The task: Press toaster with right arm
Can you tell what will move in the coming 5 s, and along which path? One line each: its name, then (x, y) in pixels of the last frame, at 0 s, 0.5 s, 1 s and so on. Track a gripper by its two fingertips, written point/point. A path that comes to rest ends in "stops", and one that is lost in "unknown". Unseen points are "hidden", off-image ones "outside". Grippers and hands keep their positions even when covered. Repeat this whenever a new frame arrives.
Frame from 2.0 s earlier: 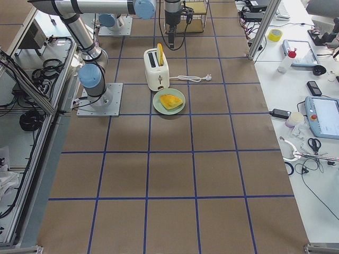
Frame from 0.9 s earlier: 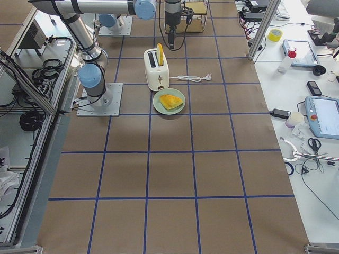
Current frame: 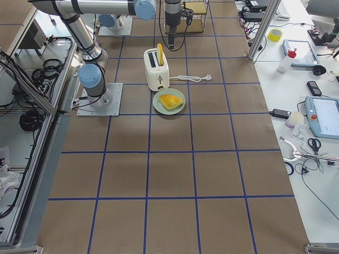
black robot gripper: (171, 48)/(172, 48) (171, 48)/(172, 48) (171, 48)/(172, 48) (171, 48)/(172, 48) (171, 53)/(172, 53) (169, 61)/(170, 61) (165, 70)/(166, 70) (162, 77)/(163, 77) (160, 80)/(161, 80) stops

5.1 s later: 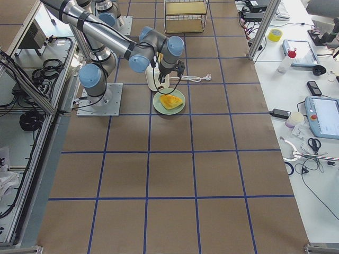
black robot gripper: (160, 83)/(161, 83) (160, 84)/(161, 84) (160, 86)/(161, 86) (162, 85)/(163, 85) (165, 84)/(166, 84) (169, 78)/(170, 78) (169, 71)/(170, 71) (170, 63)/(171, 63) (169, 50)/(171, 50) (170, 48)/(172, 48) (173, 47)/(174, 47)

